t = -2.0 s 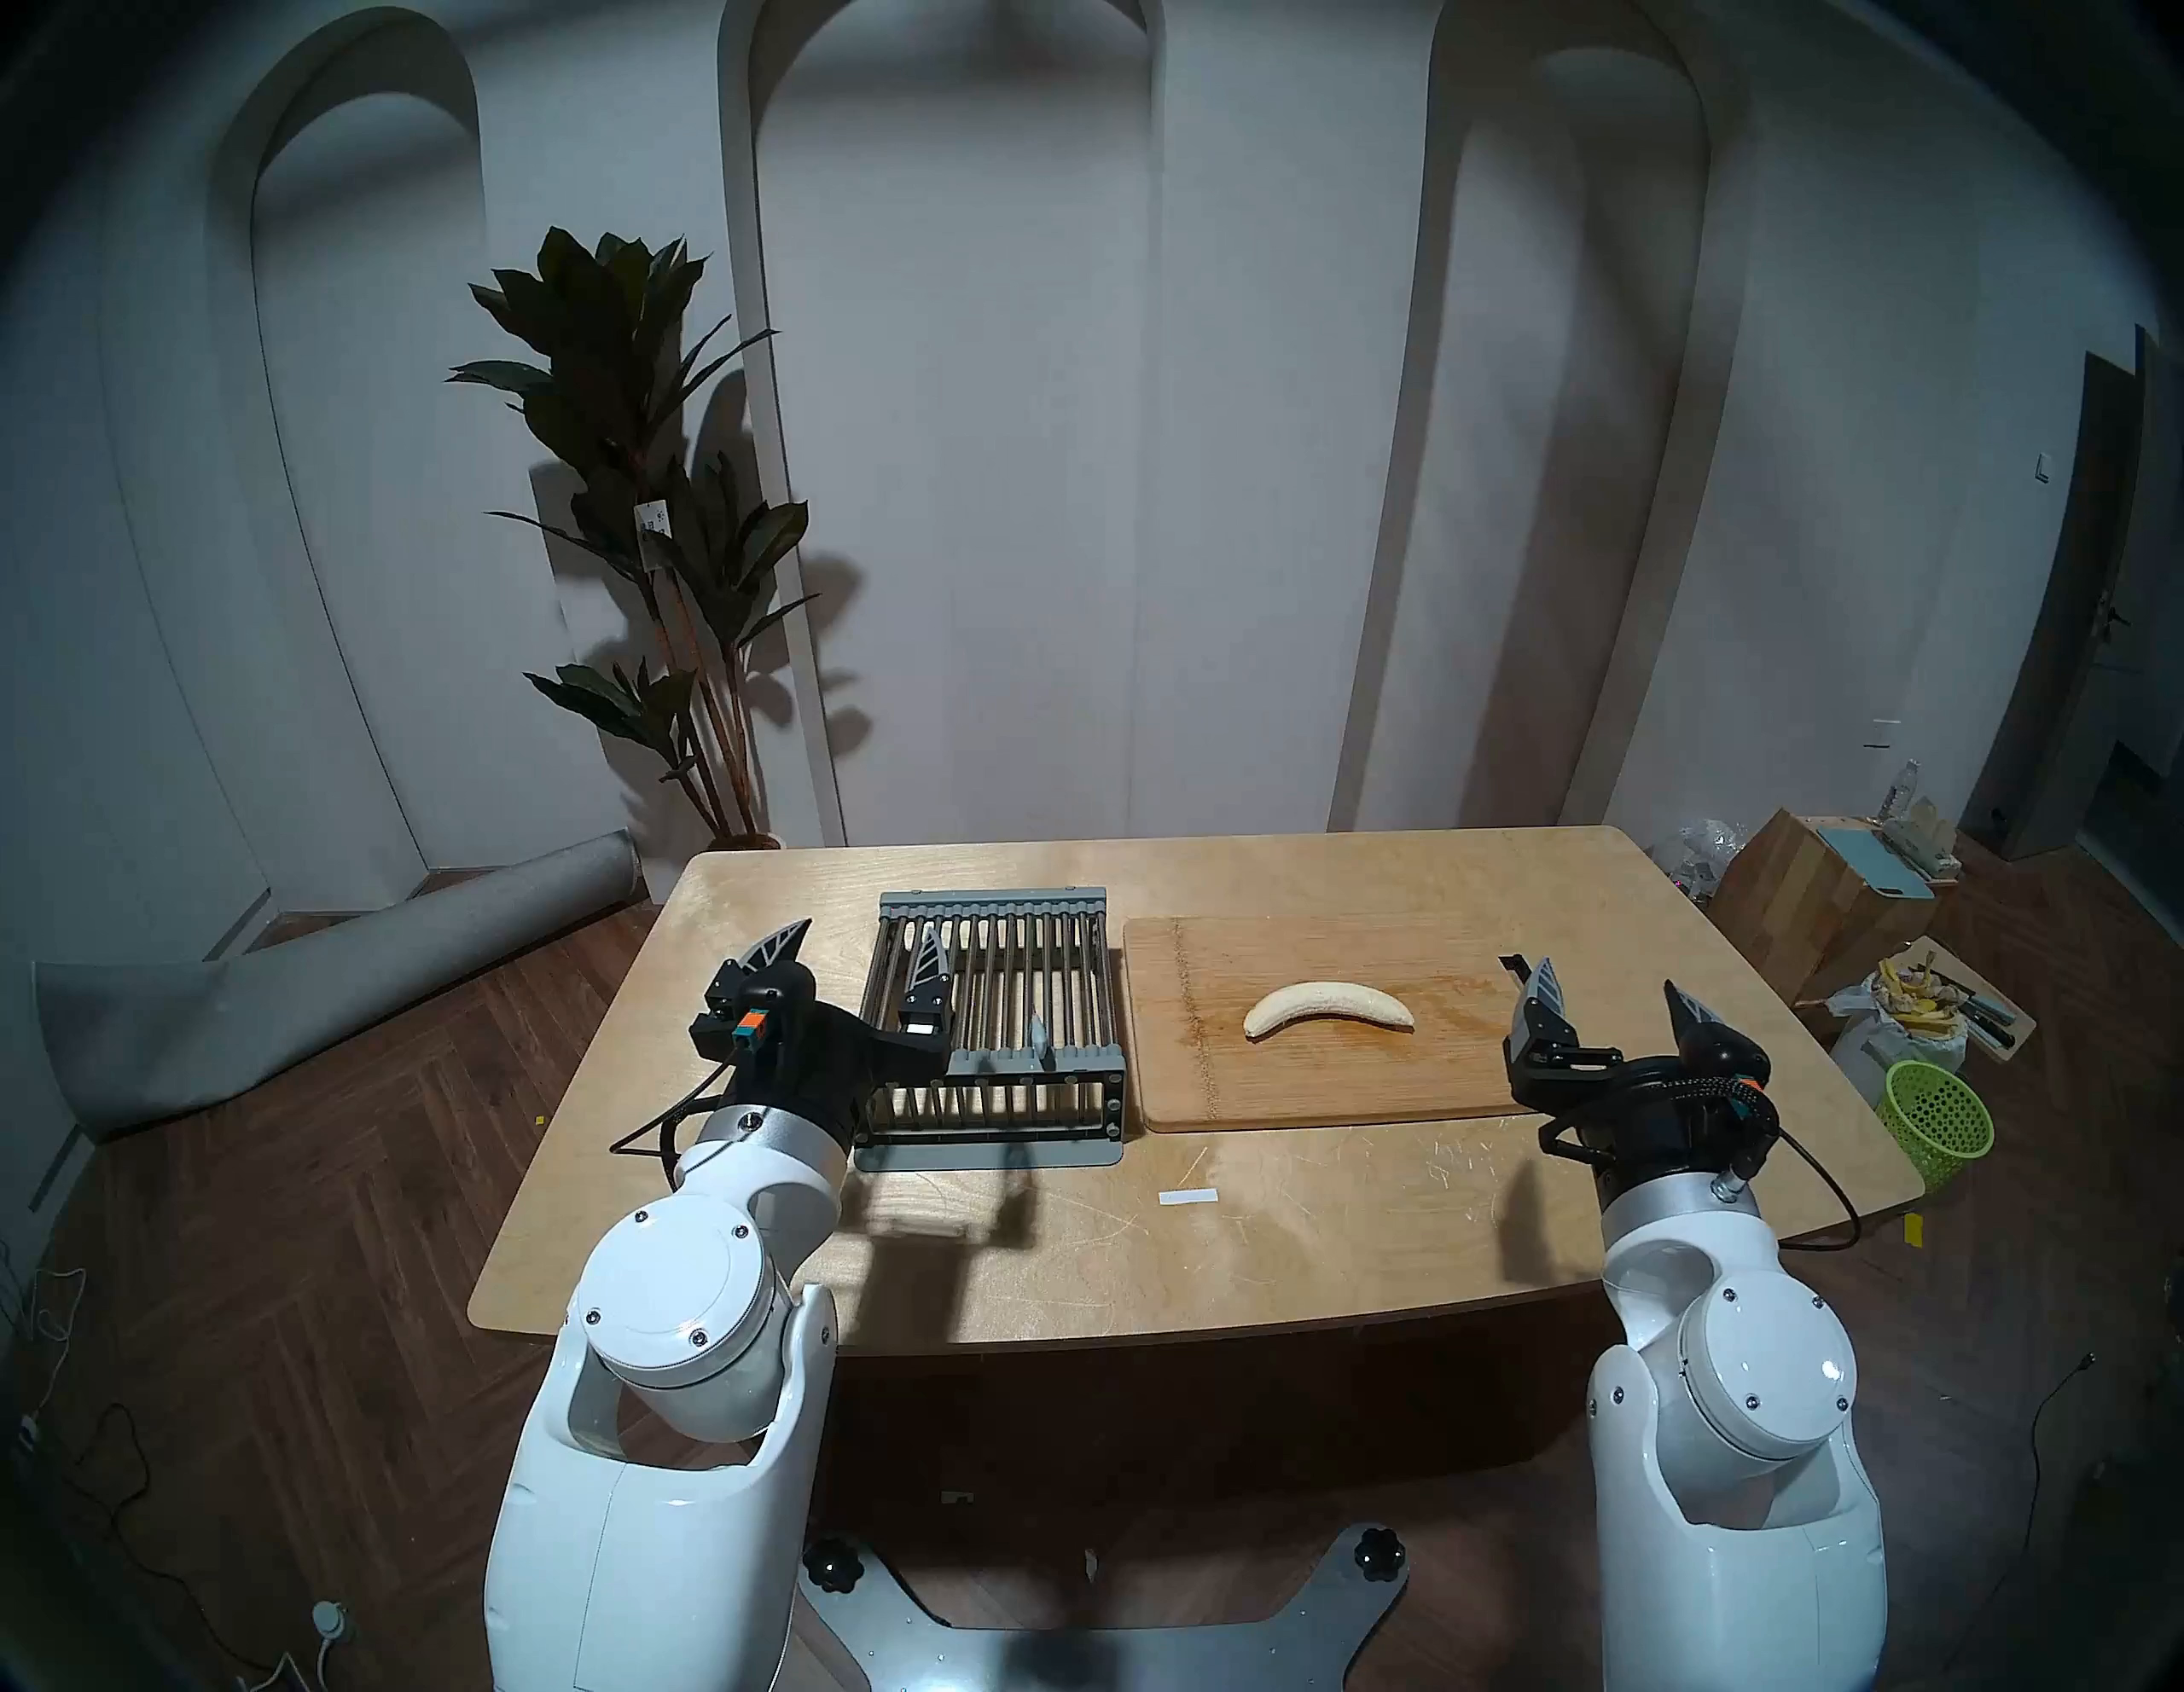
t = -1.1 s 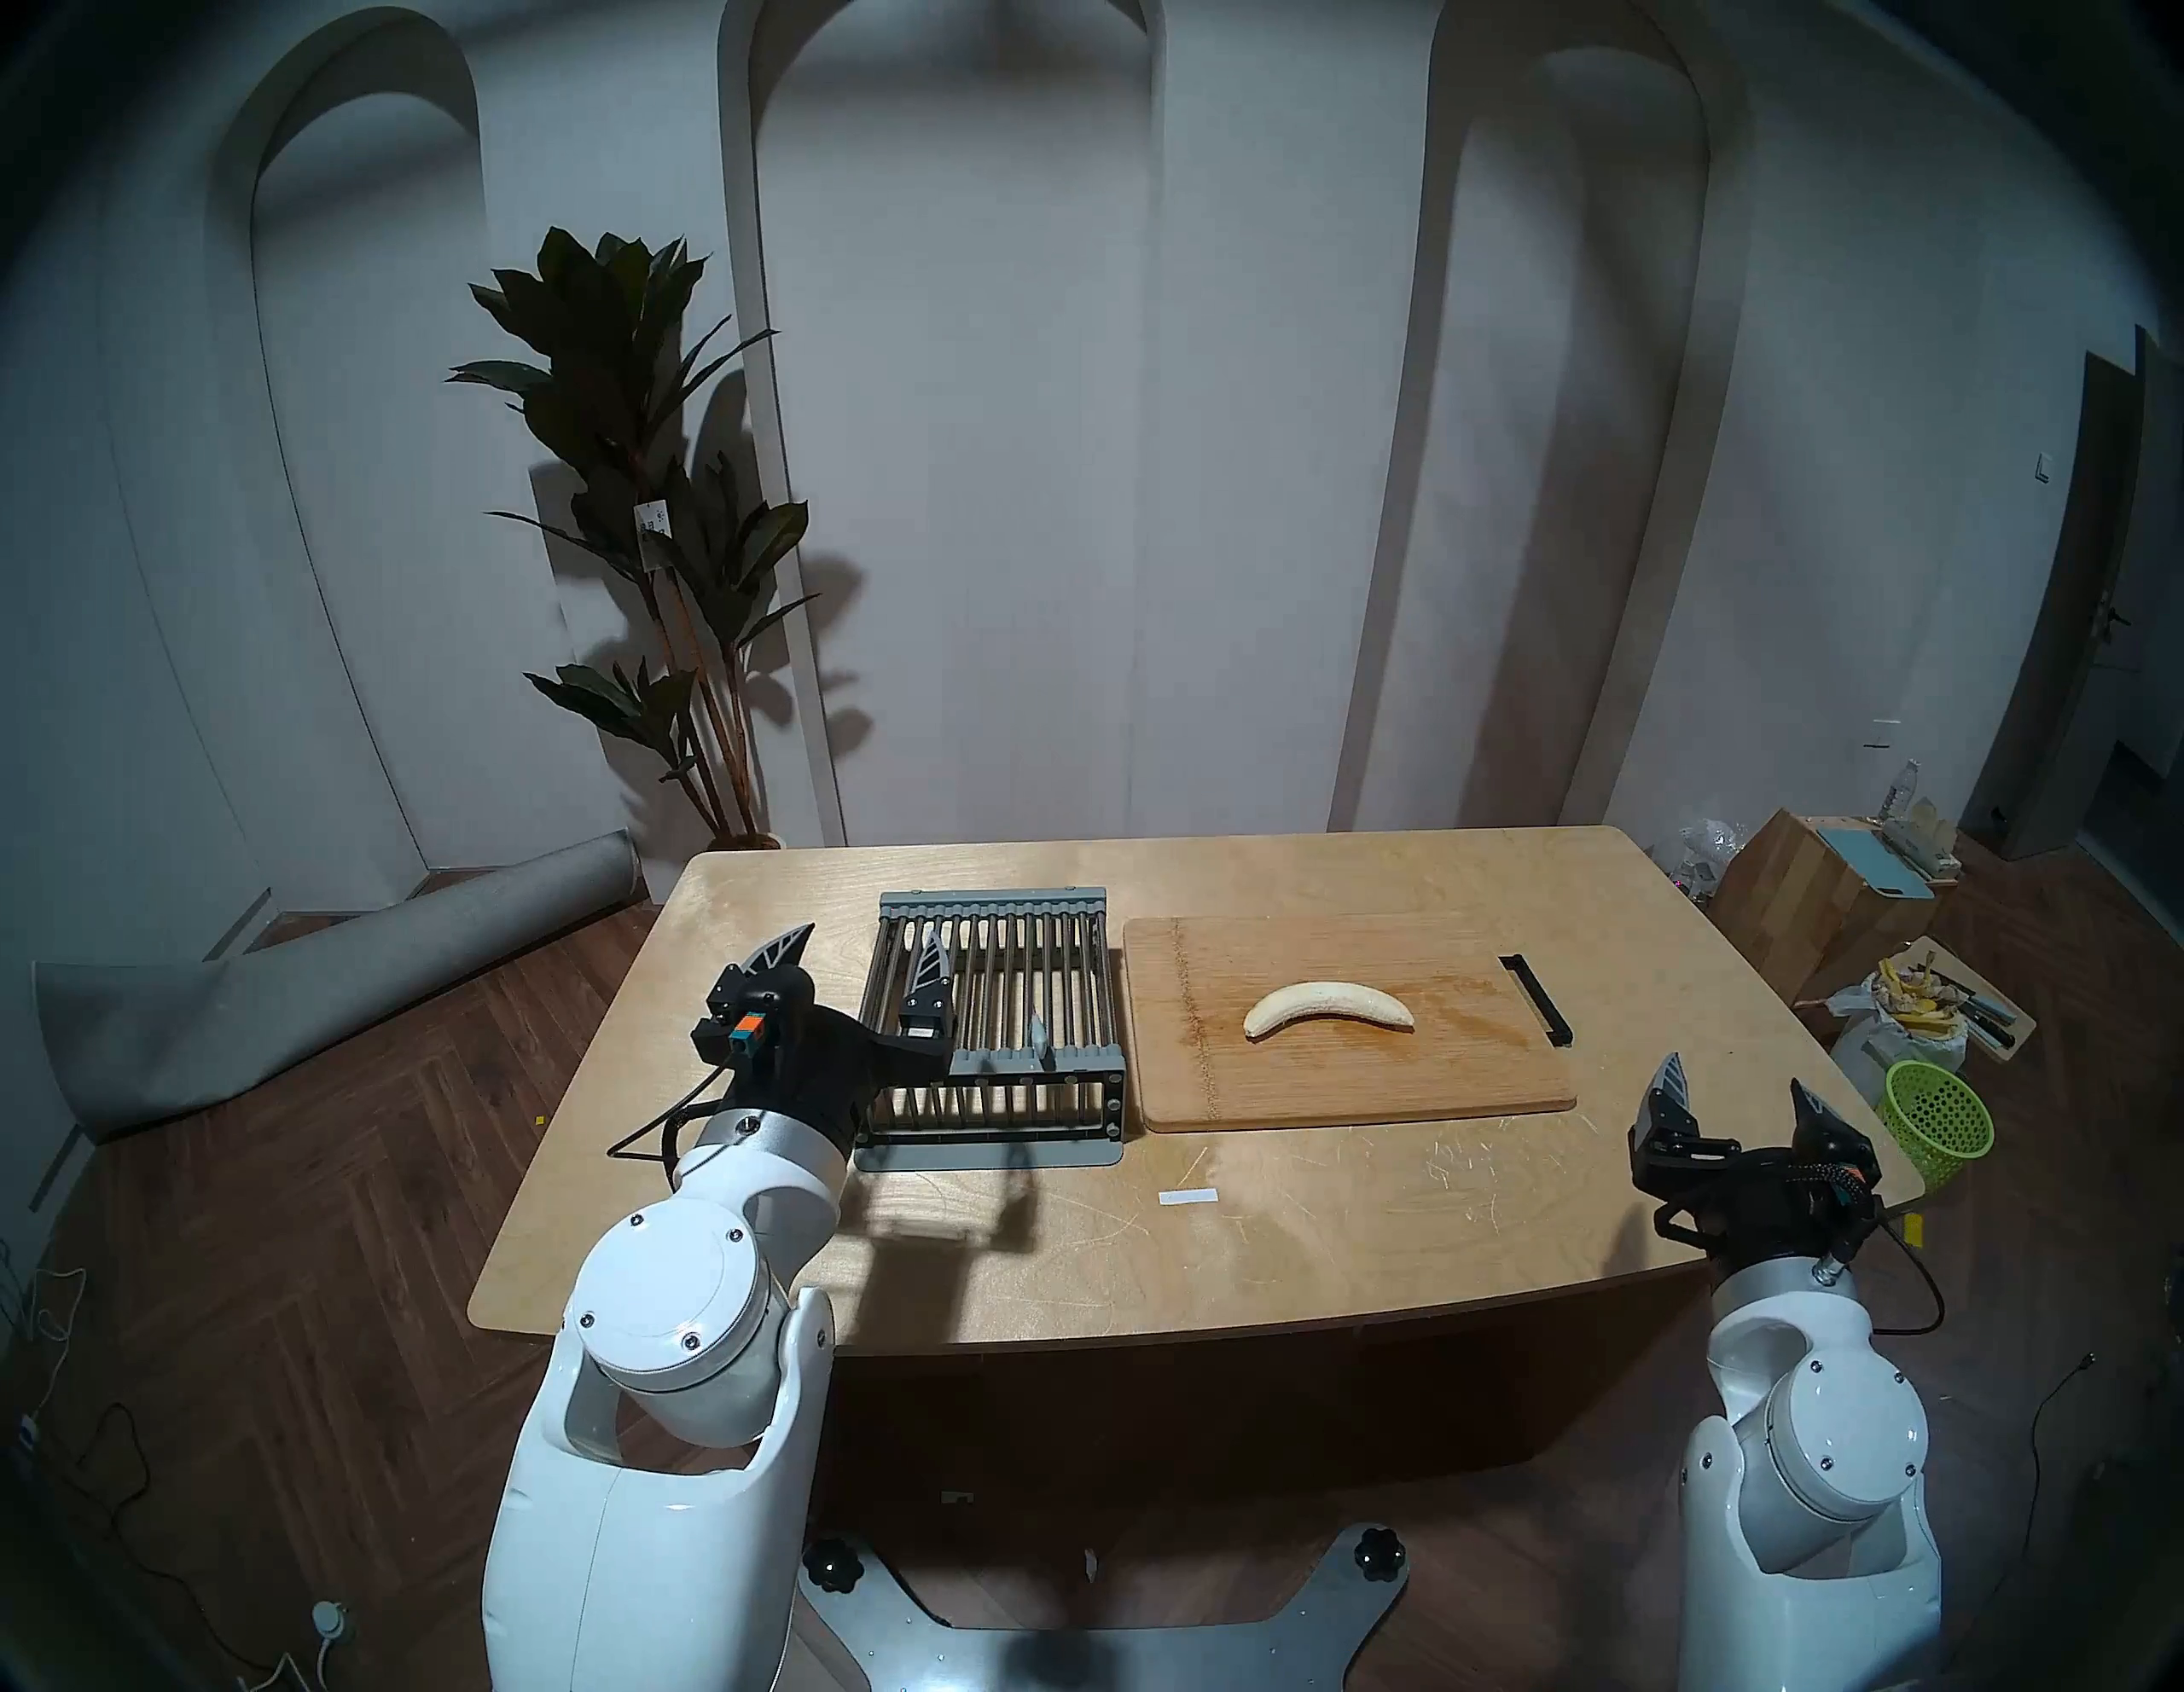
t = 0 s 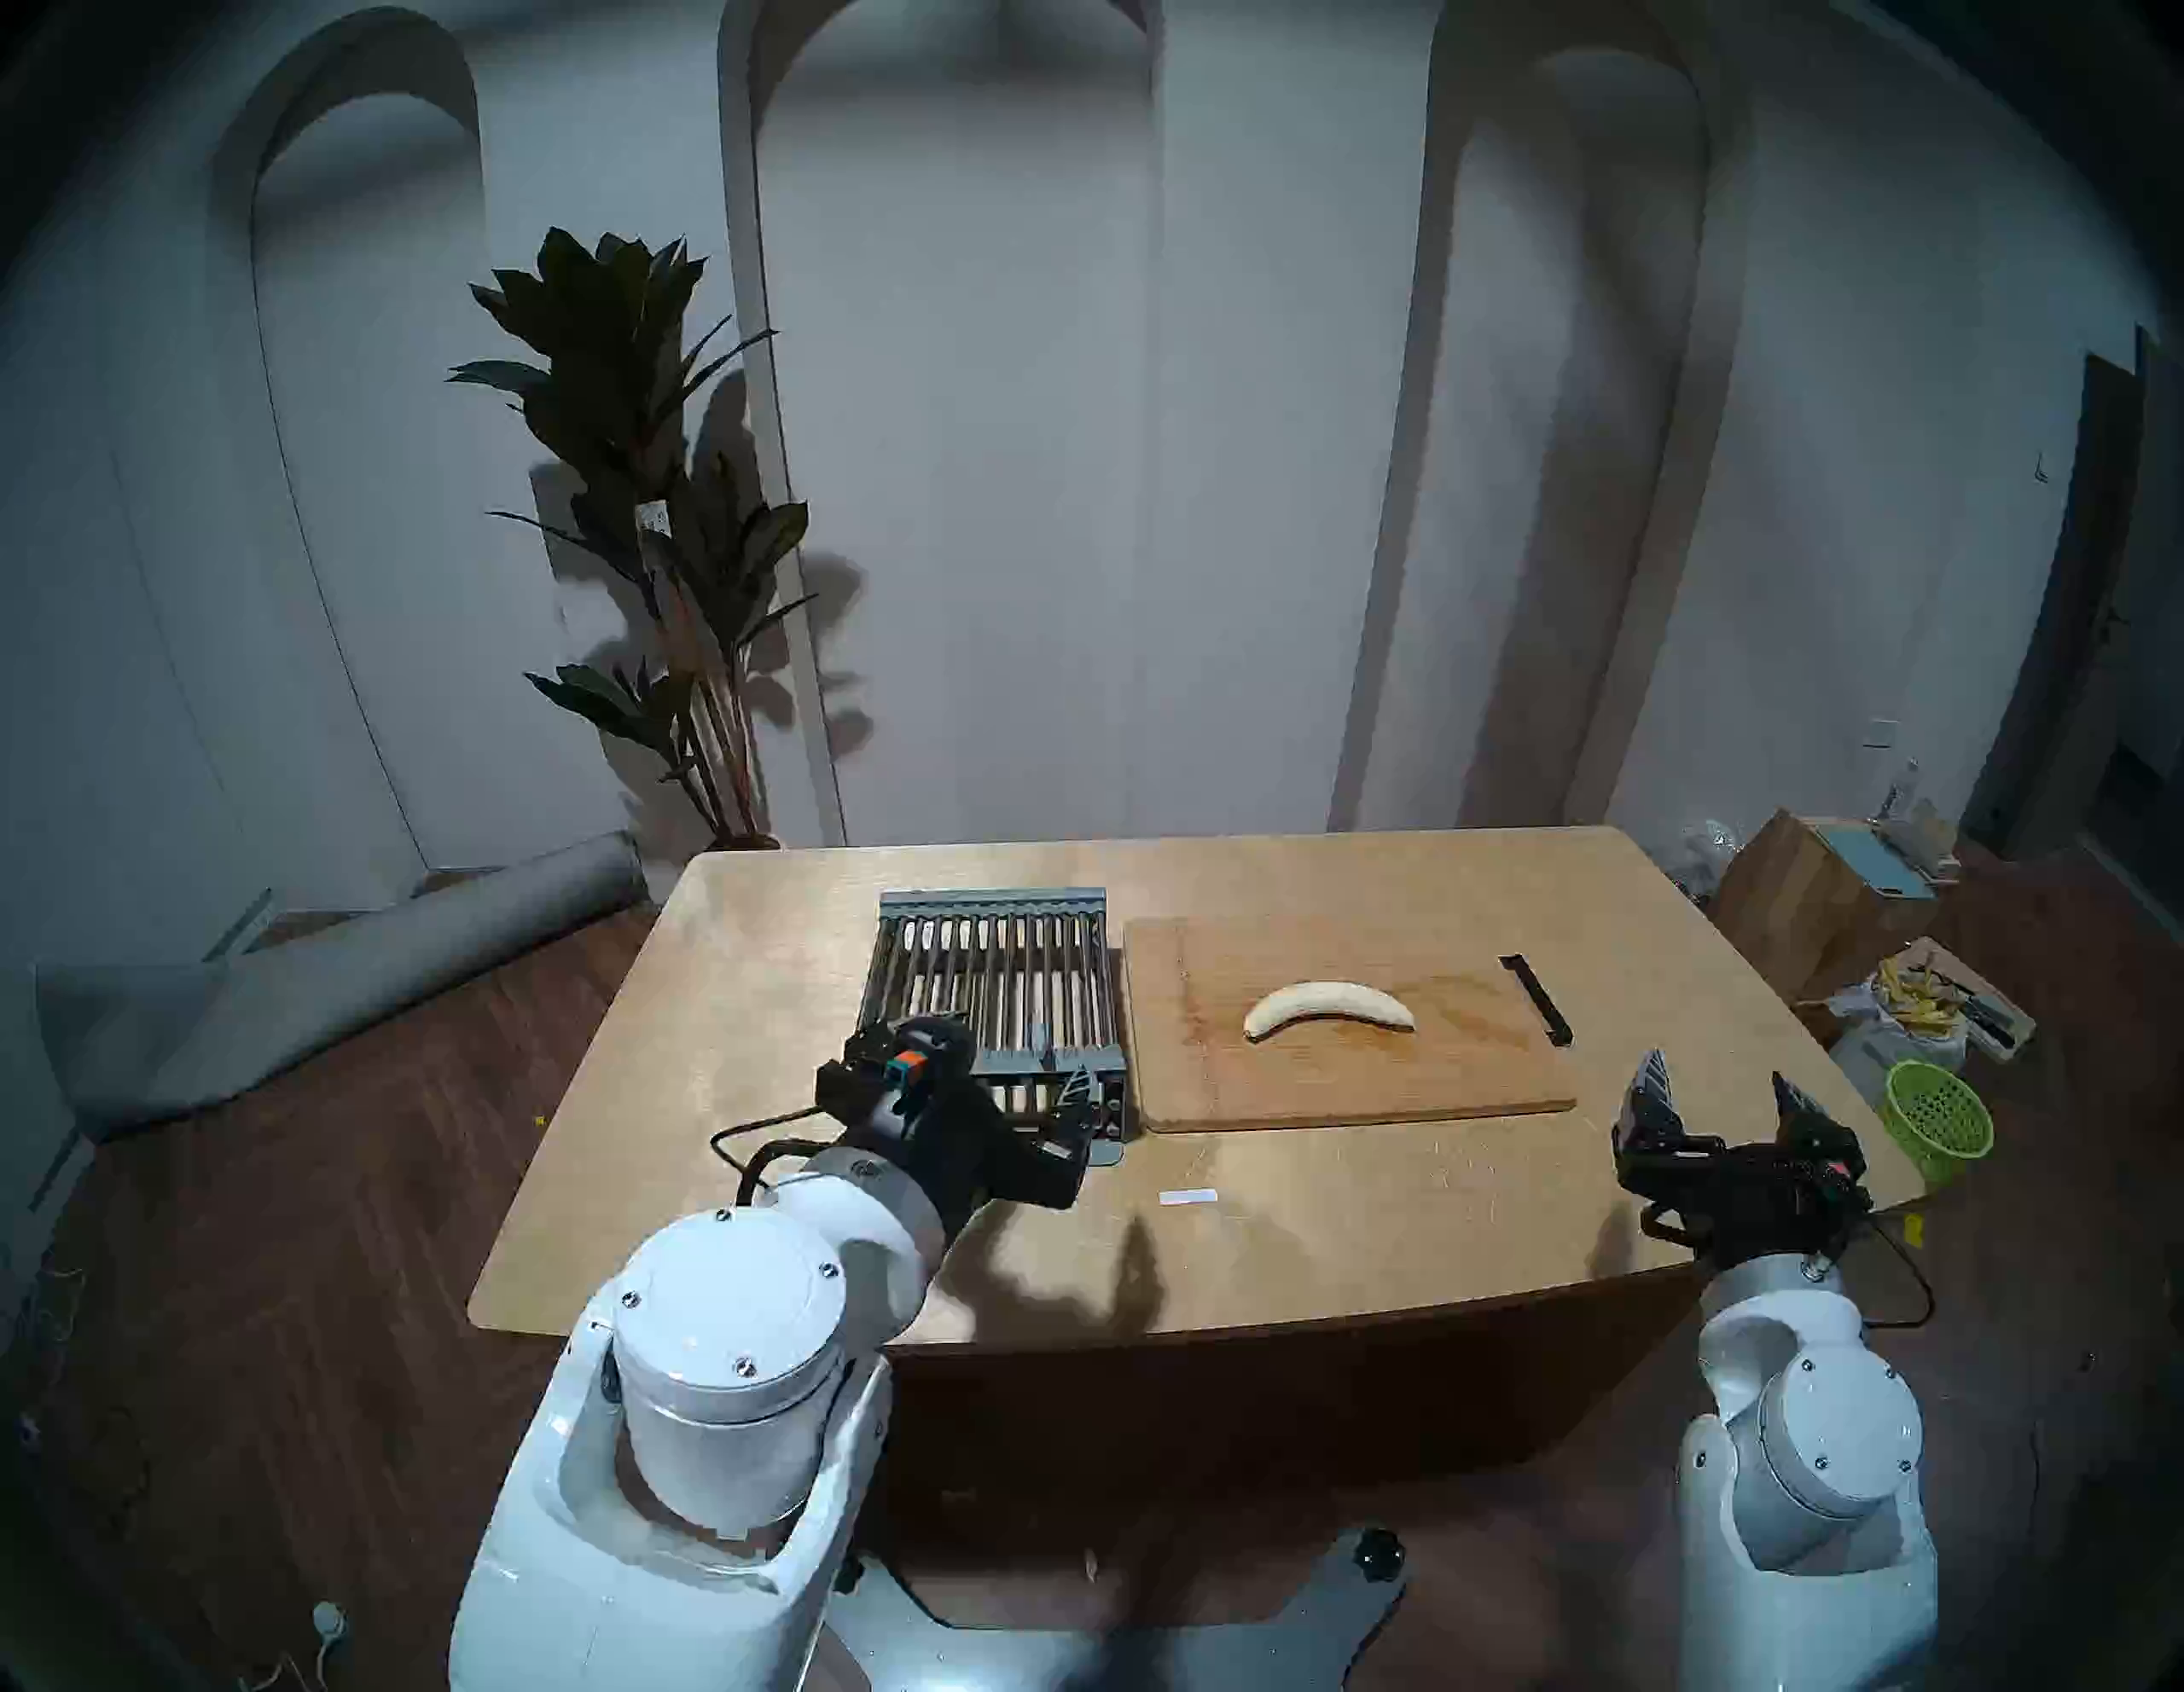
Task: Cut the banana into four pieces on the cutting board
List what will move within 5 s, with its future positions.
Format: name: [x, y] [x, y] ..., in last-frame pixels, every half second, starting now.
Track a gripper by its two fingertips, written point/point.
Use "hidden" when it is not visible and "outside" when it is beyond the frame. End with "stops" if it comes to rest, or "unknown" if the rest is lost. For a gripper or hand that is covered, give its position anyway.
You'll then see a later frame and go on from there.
robot's left gripper: [957, 1021]/[1073, 1064] [972, 974]/[1091, 1013] [1000, 973]/[1112, 1007] [986, 970]/[1092, 995] [964, 999]/[1069, 1013] [955, 1033]/[1063, 1038] [997, 1044]/[1105, 1053] [964, 1026]/[1067, 1036] stops

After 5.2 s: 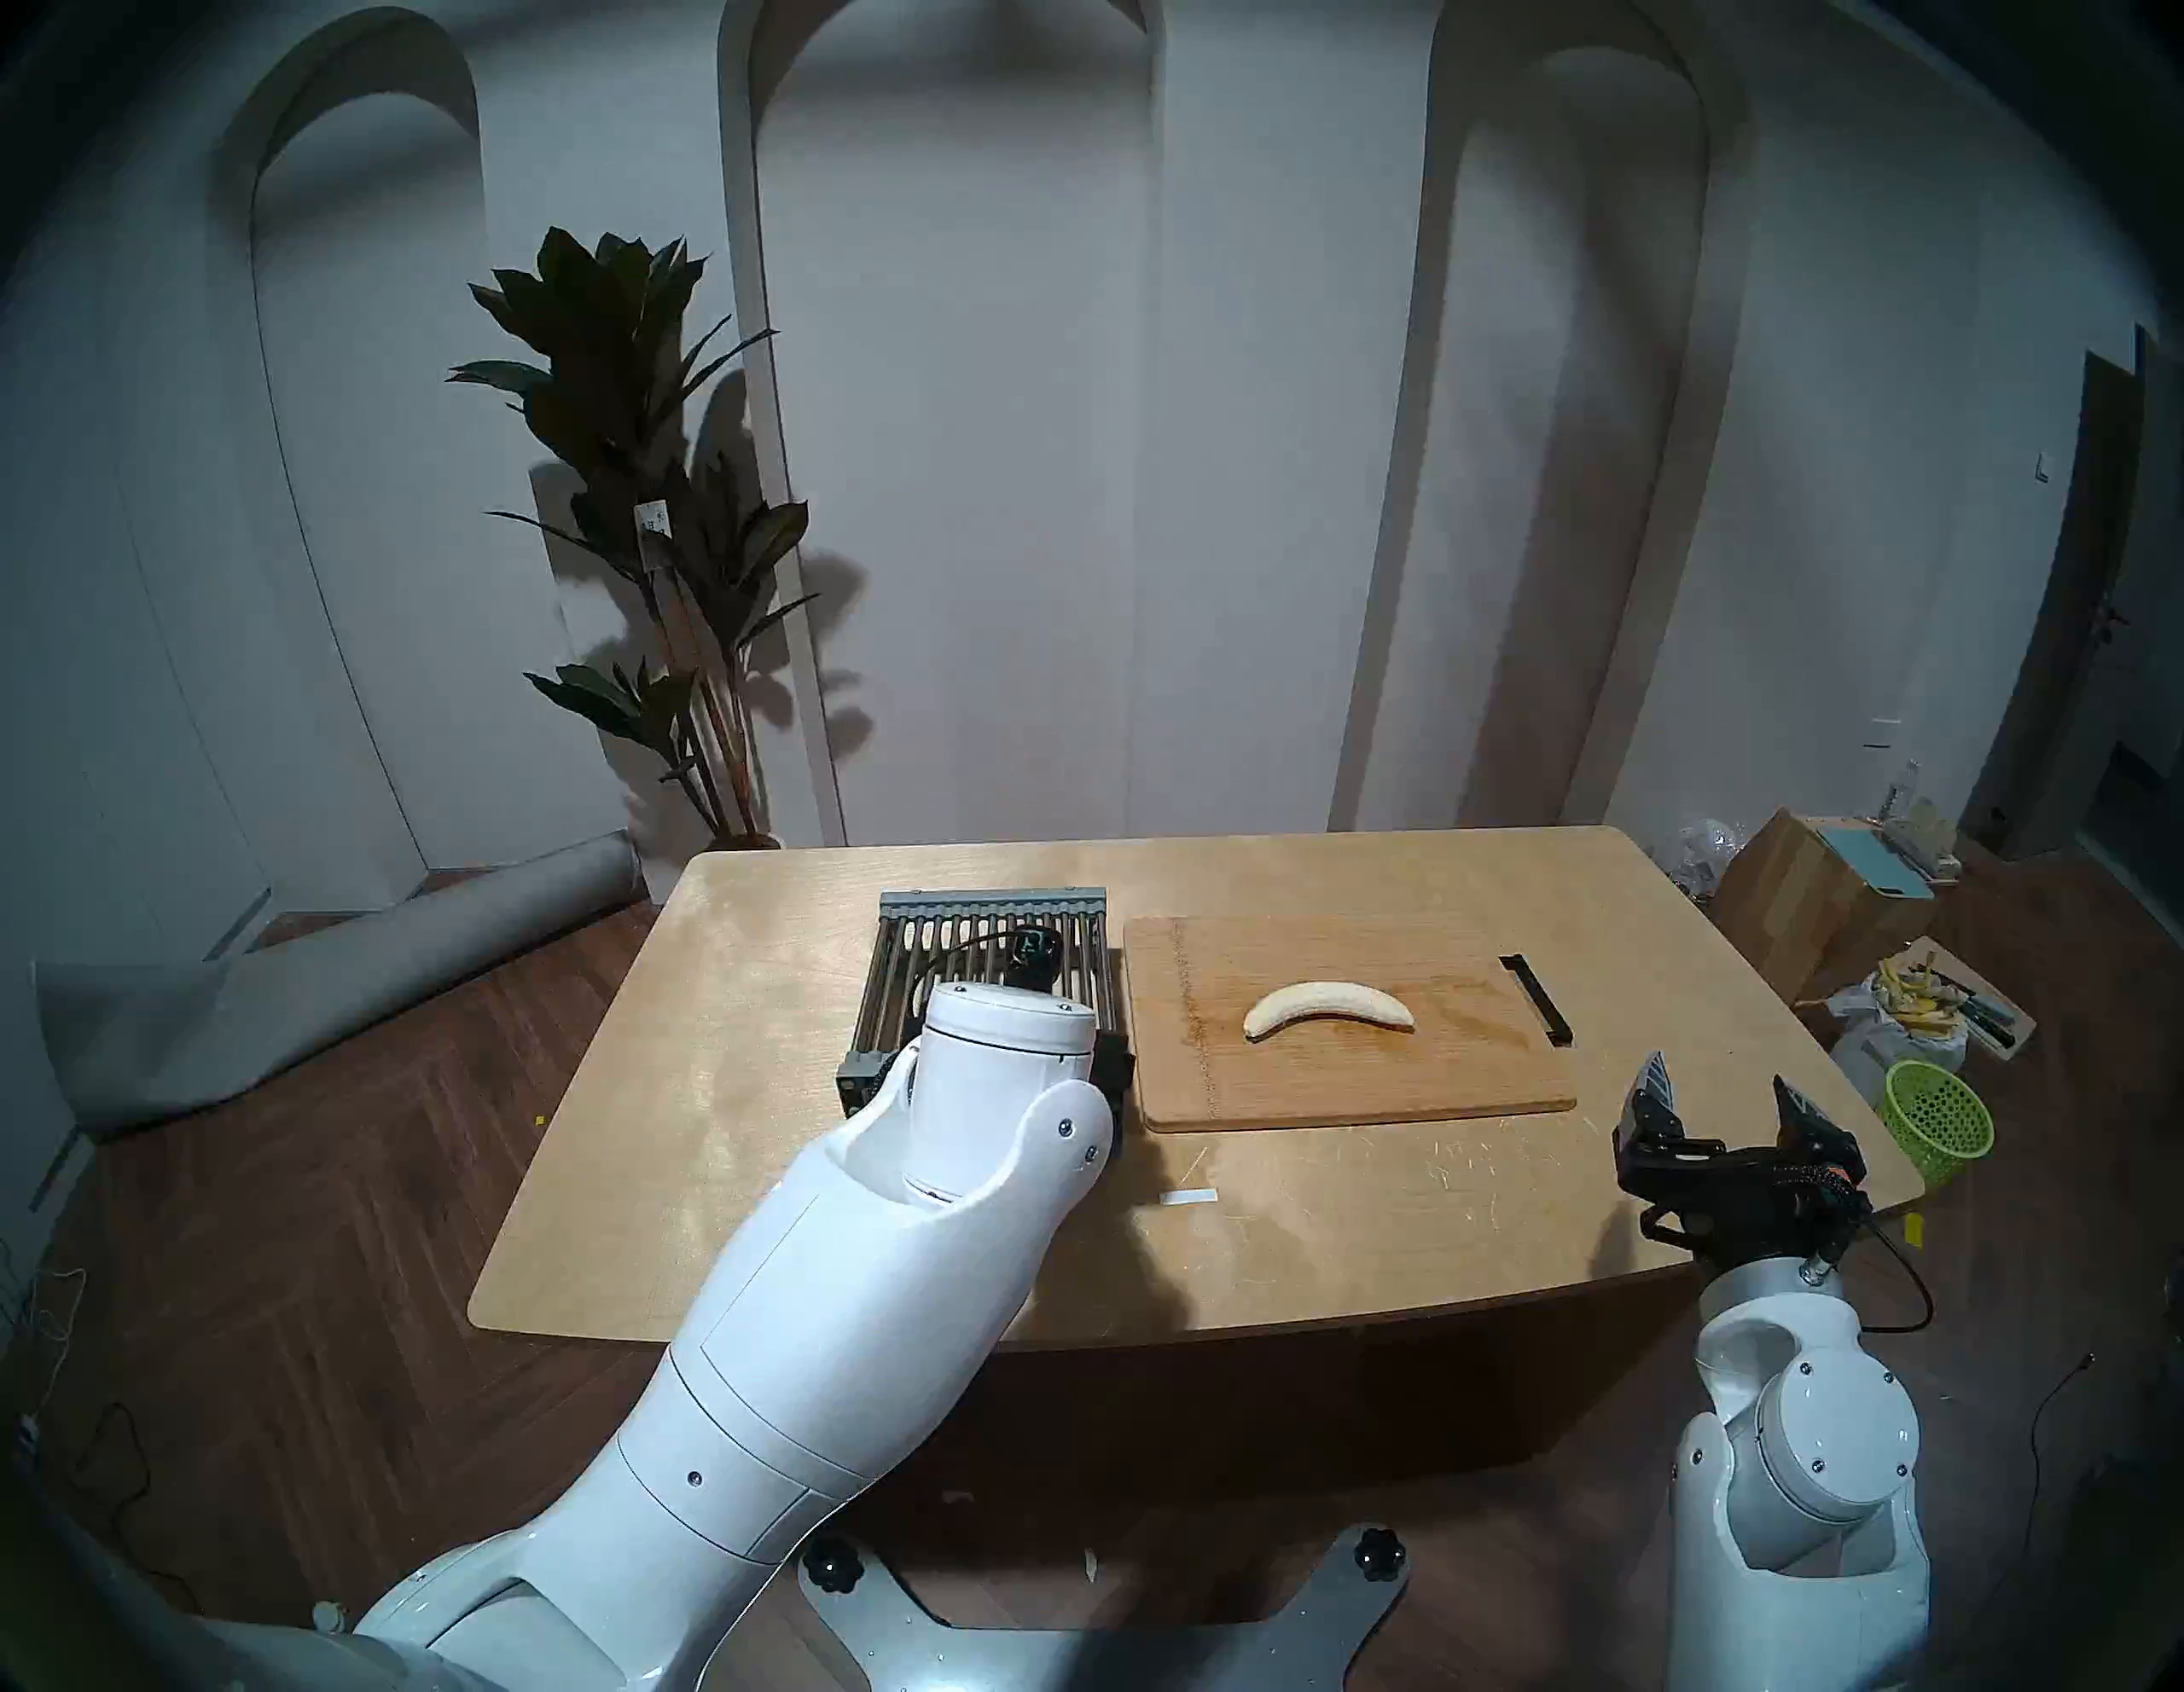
small knife: hidden hidden hidden hidden [1026, 849] [1101, 788] [1144, 820] [1175, 842] [1193, 849] [1210, 857] [1209, 866]
robot's left gripper: [967, 1030]/[1070, 1046] [1023, 1038]/[1028, 1039] [1030, 1022]/[1035, 1023] [996, 963]/[1001, 964] [1009, 852]/[1015, 853] [1083, 802]/[1089, 802] [1141, 854]/[1147, 855] [1142, 882]/[1147, 883] [1165, 884]/[1170, 885] [1184, 892]/[1189, 893] [1179, 907]/[1184, 908]
robot's right gripper: [1761, 1073]/[1645, 1049] [1761, 1073]/[1645, 1049] [1761, 1073]/[1645, 1049] [1761, 1072]/[1645, 1049] [1761, 1071]/[1645, 1048] [1761, 1071]/[1645, 1048] [1770, 1058]/[1654, 1034] [1894, 984]/[1779, 956] [1990, 968]/[1902, 937] [1939, 992]/[1936, 992] [1863, 1009]/[1860, 1008]

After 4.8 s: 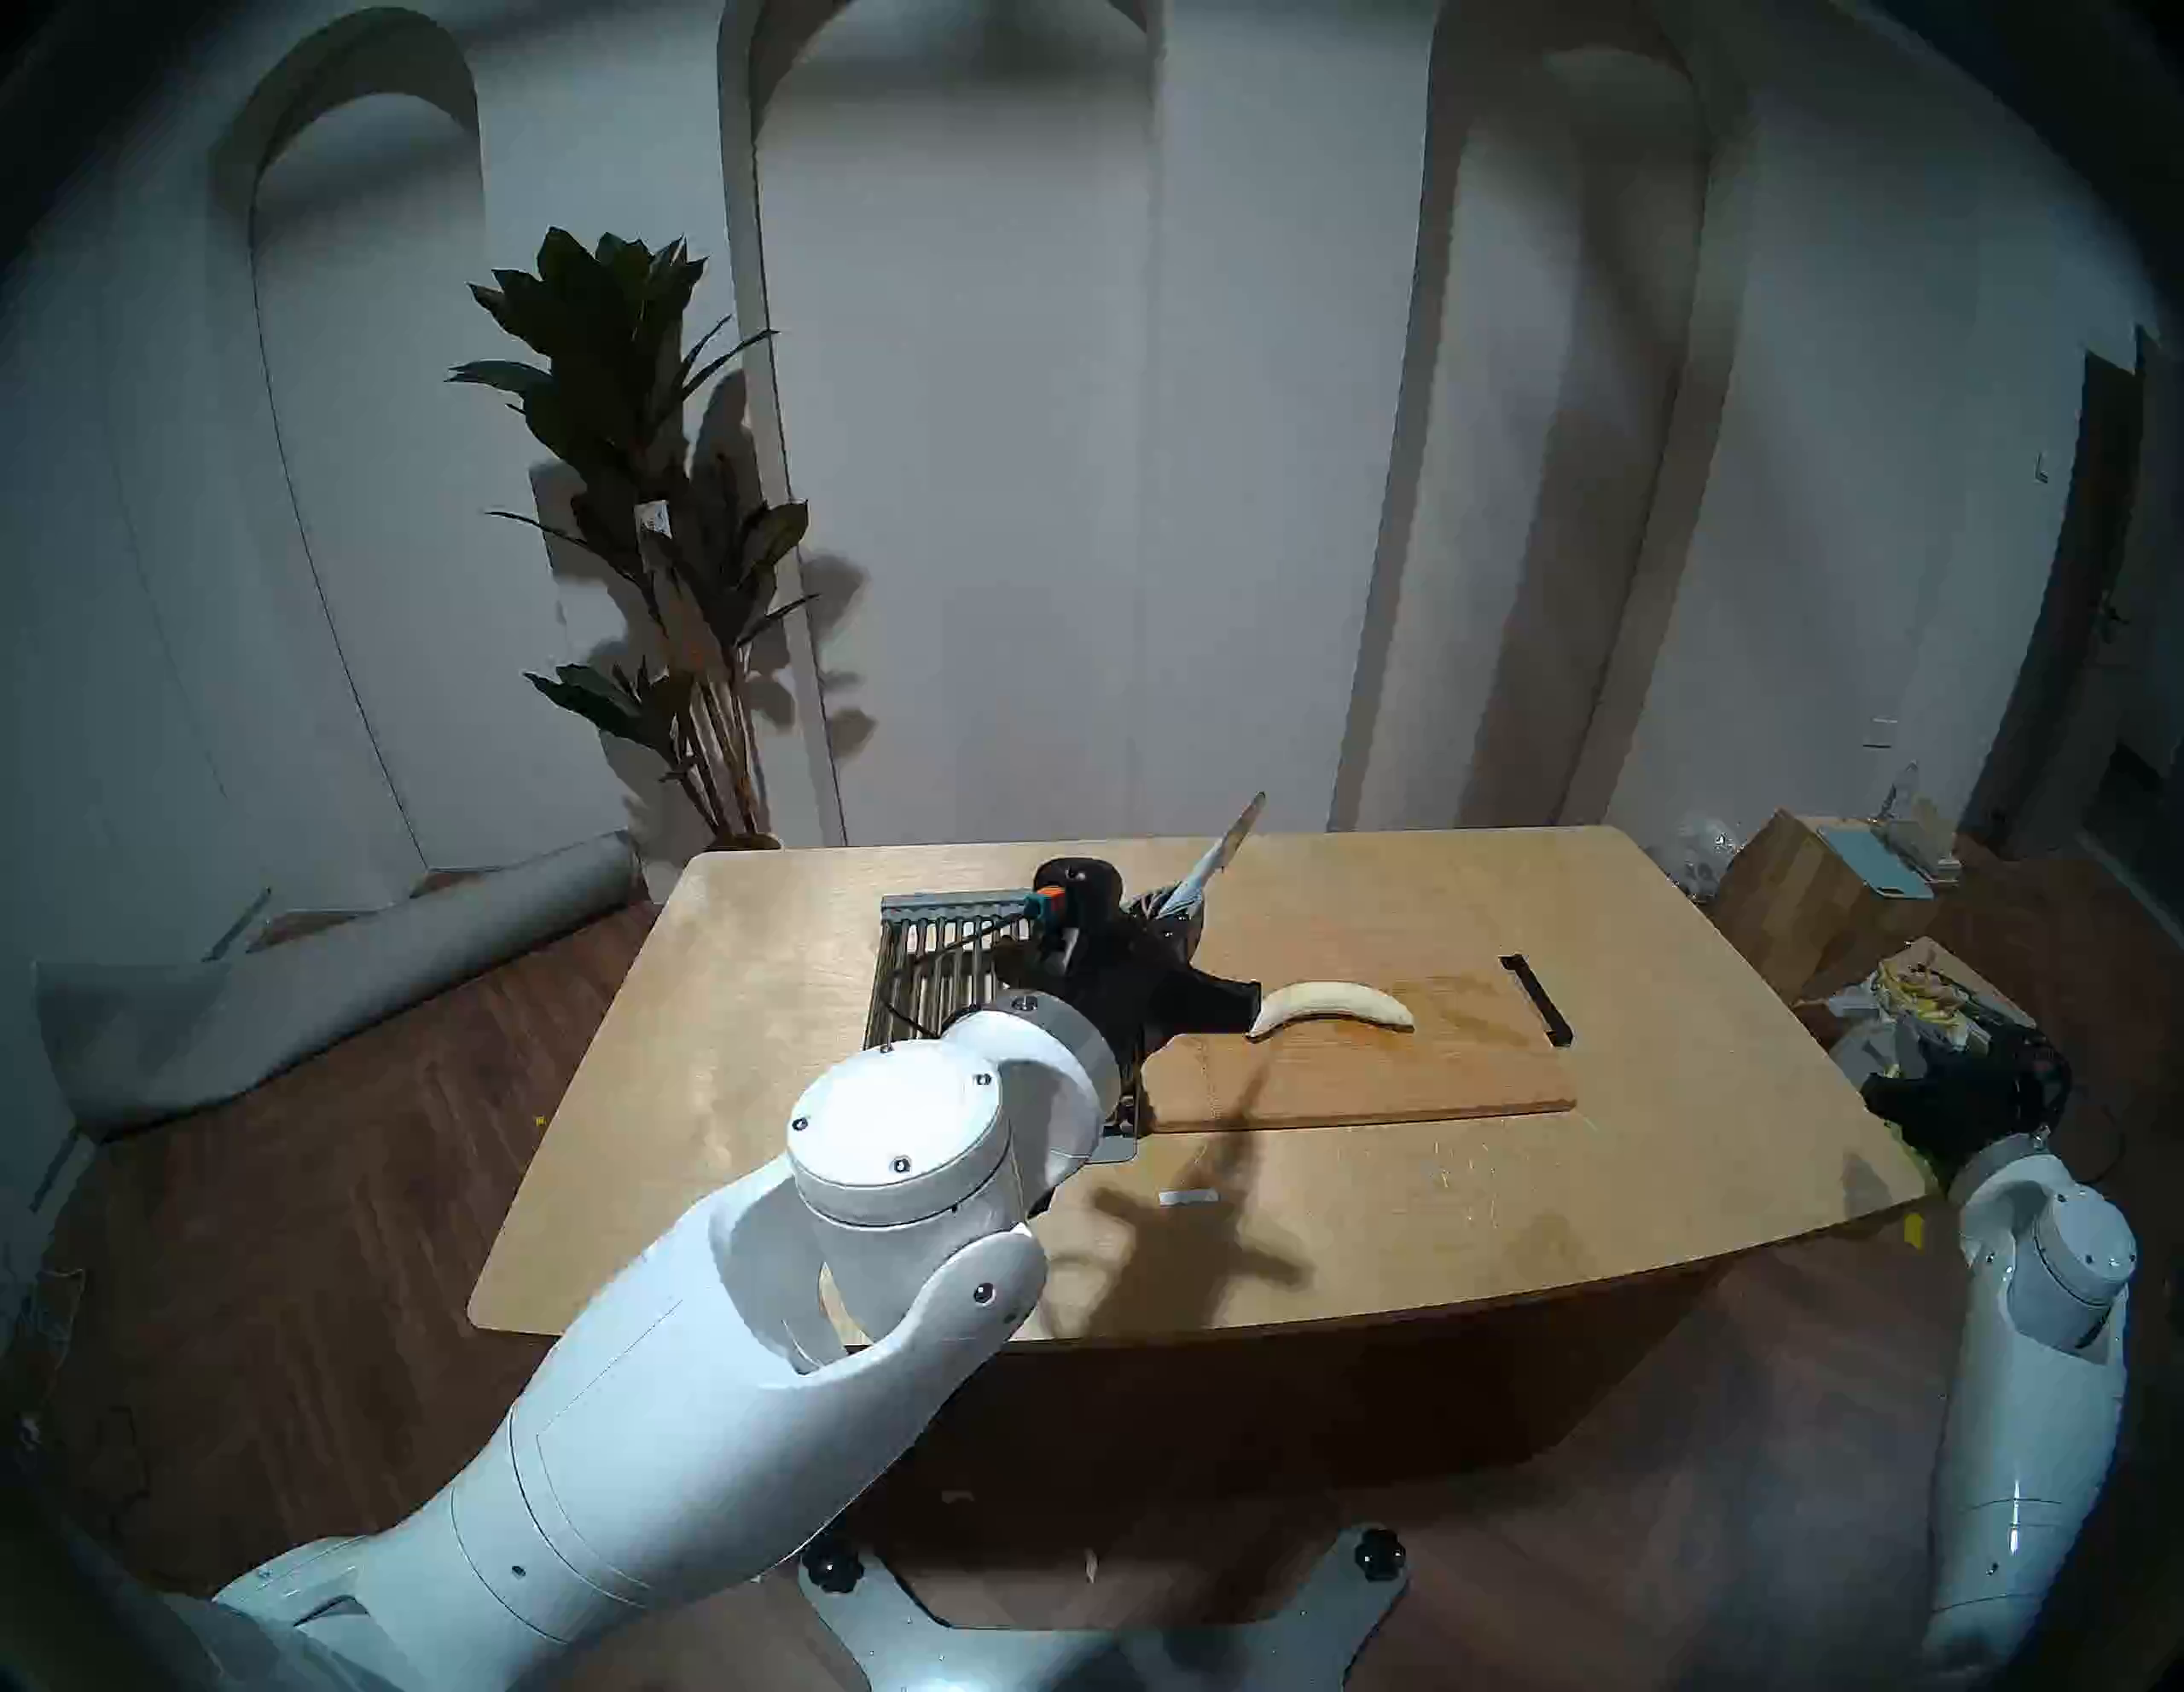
small knife: [1208, 863] [1211, 870] [1228, 884] [1241, 920] [1287, 953] [1305, 959] [1249, 942] [1249, 955] [1287, 999] [1283, 972] [1280, 976]
robot's left gripper: [1177, 898]/[1183, 898] [1174, 909]/[1179, 909] [1192, 918]/[1196, 918] [1211, 952]/[1215, 952] [1268, 998]/[1272, 999] [1313, 1001]/[1316, 1002] [1226, 974]/[1229, 975] [1257, 999]/[1260, 999] [1295, 1040]/[1298, 1039] stops
robot's right gripper: [1893, 1007]/[1891, 1007] [1855, 967]/[1853, 967] [1734, 928]/[1732, 928] [1664, 863]/[1663, 863] [1675, 821]/[1674, 822] [1687, 804]/[1686, 805] [1738, 760]/[1737, 760] [1675, 730]/[1675, 731] [1579, 733]/[1579, 734] [1555, 733]/[1555, 735] [1553, 736]/[1553, 738]

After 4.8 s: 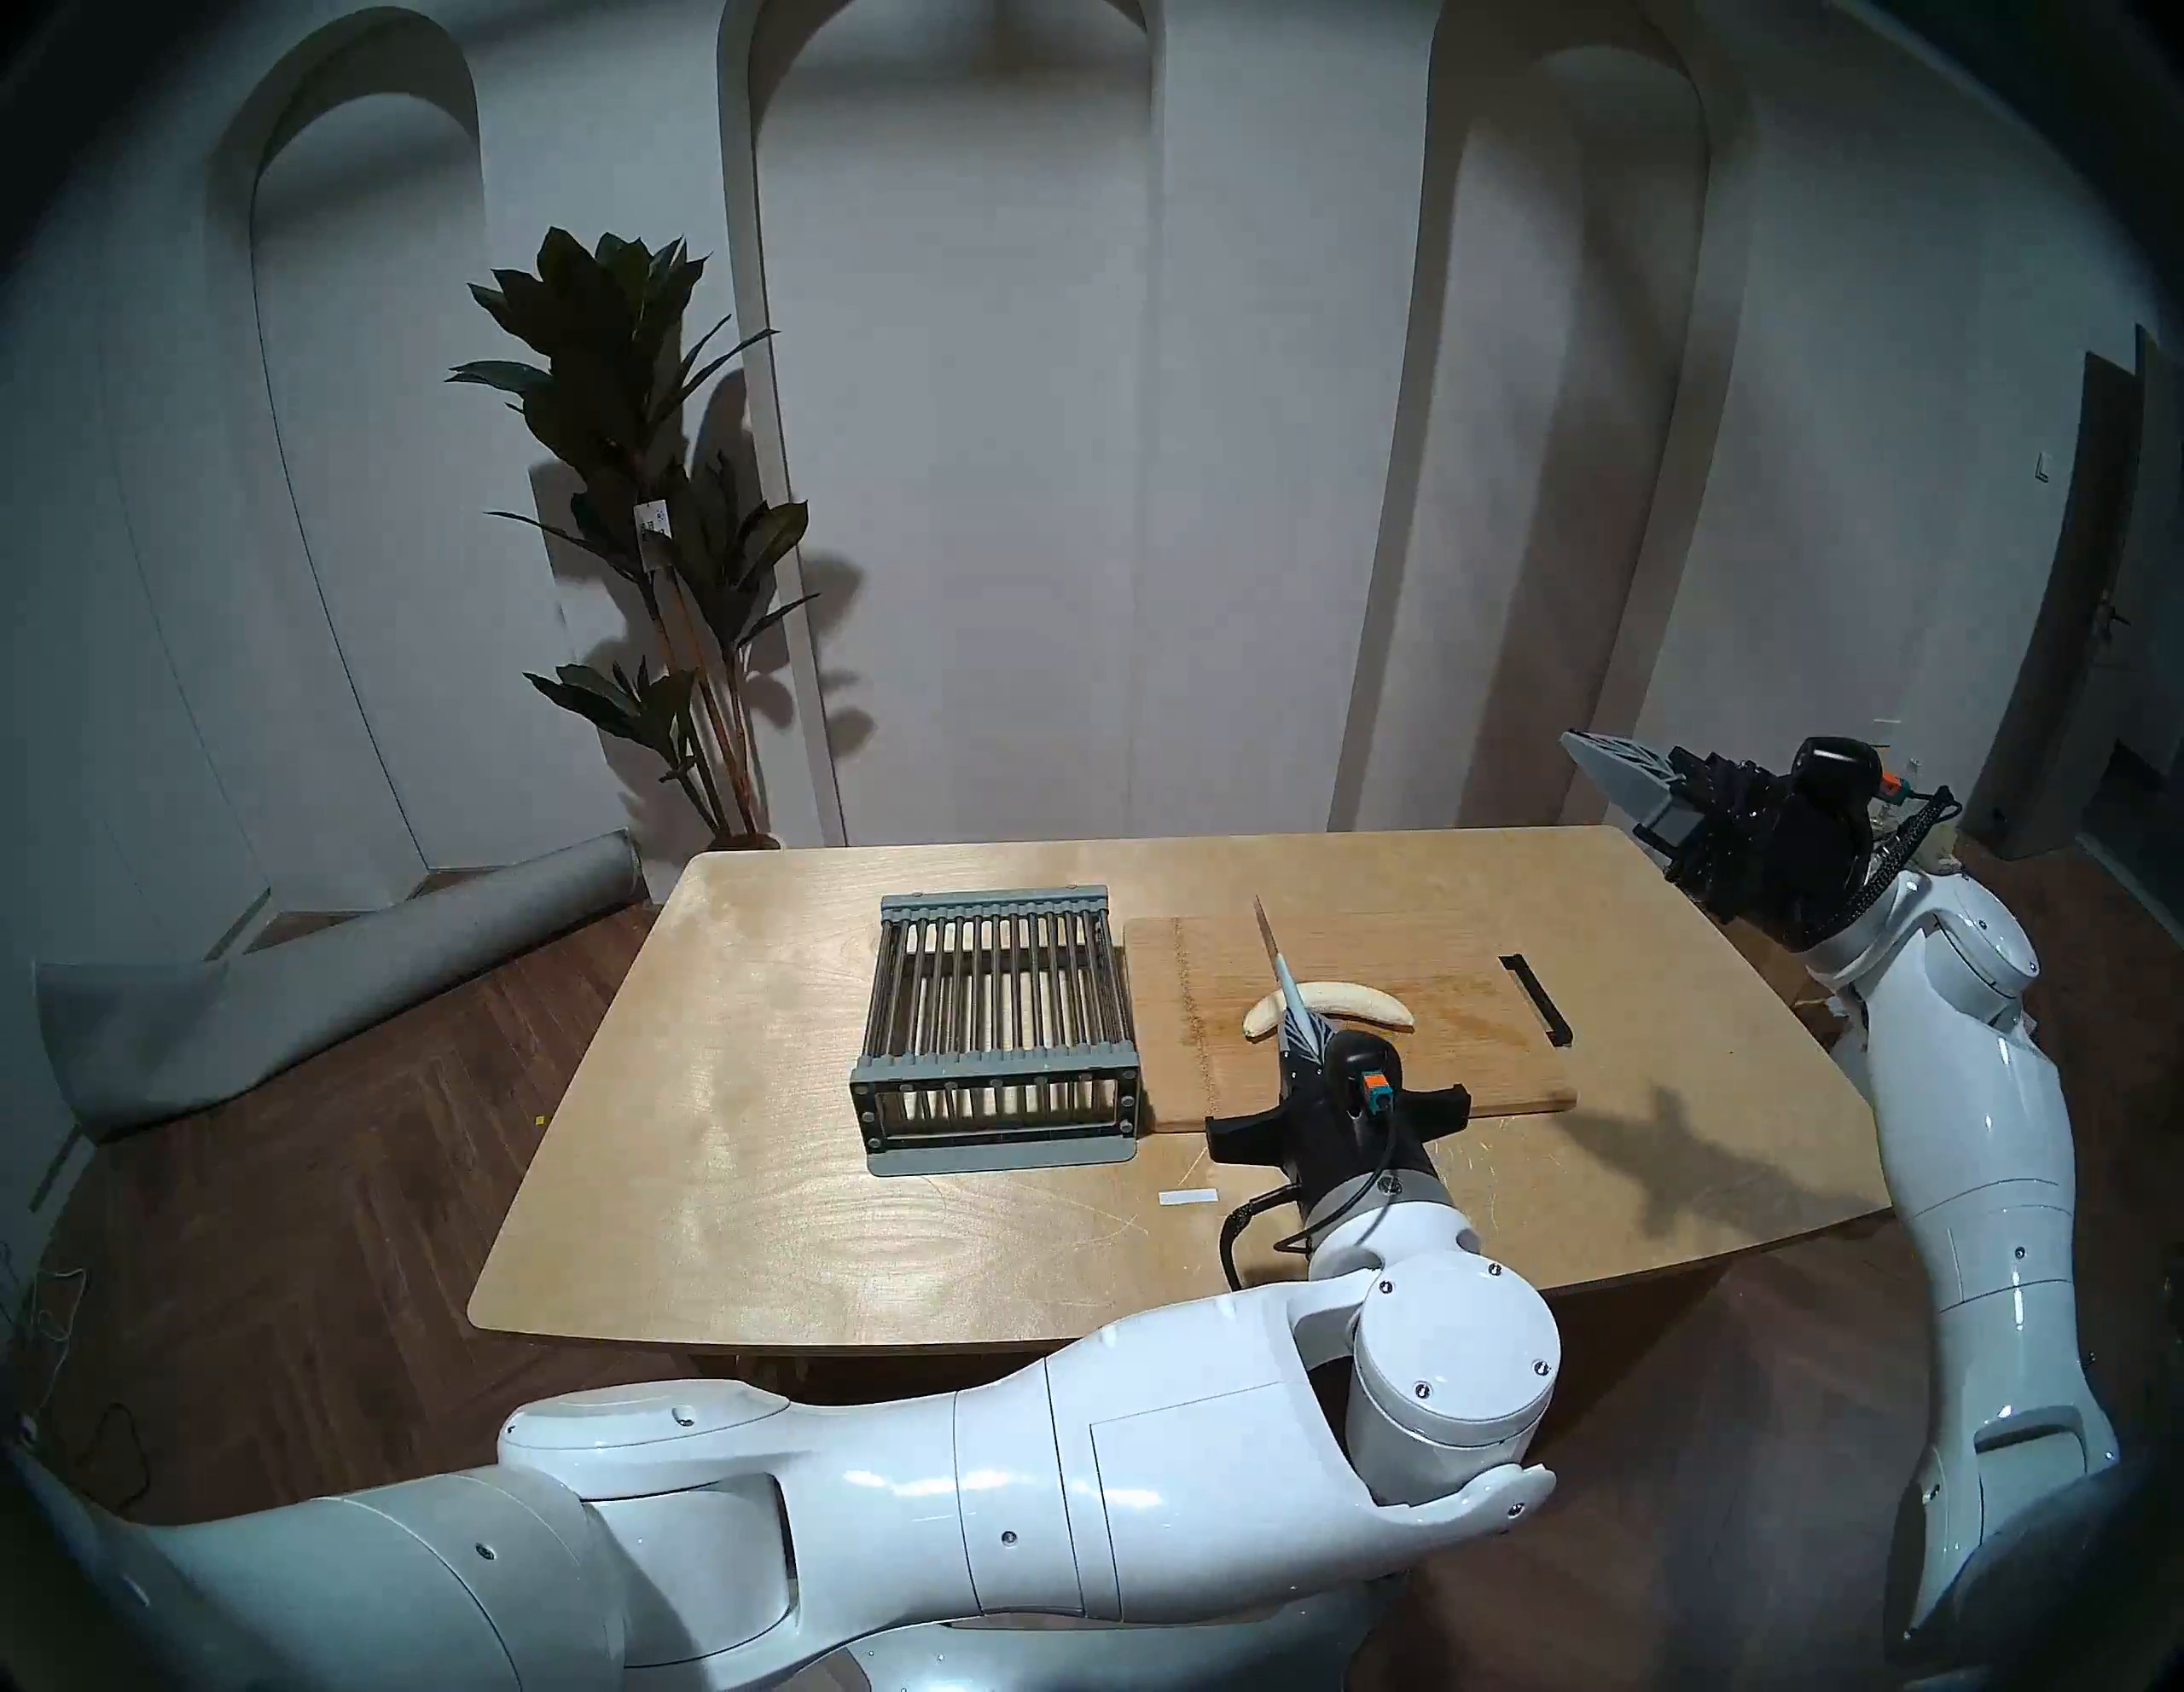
small knife: [1283, 976] [1276, 976] [1246, 972] [1259, 988] [1273, 1003] [1286, 1016] [1295, 1021] stops
robot's left gripper: [1287, 1020]/[1291, 1020] [1277, 1012]/[1281, 1012] [1251, 1005]/[1255, 1004] [1271, 1025]/[1274, 1025] [1282, 1038]/[1285, 1038] [1299, 1056]/[1303, 1055] [1301, 1060]/[1304, 1060] stops
robot's right gripper: [1549, 740]/[1548, 742] [1543, 757]/[1543, 758] [1516, 824]/[1515, 825] [1524, 868]/[1523, 870] [1522, 875]/[1521, 877] [1488, 881]/[1487, 882] [1388, 894]/[1387, 895] [1325, 910]/[1324, 911] [1310, 911]/[1309, 912] [1325, 962]/[1324, 963] [1336, 991]/[1336, 992]

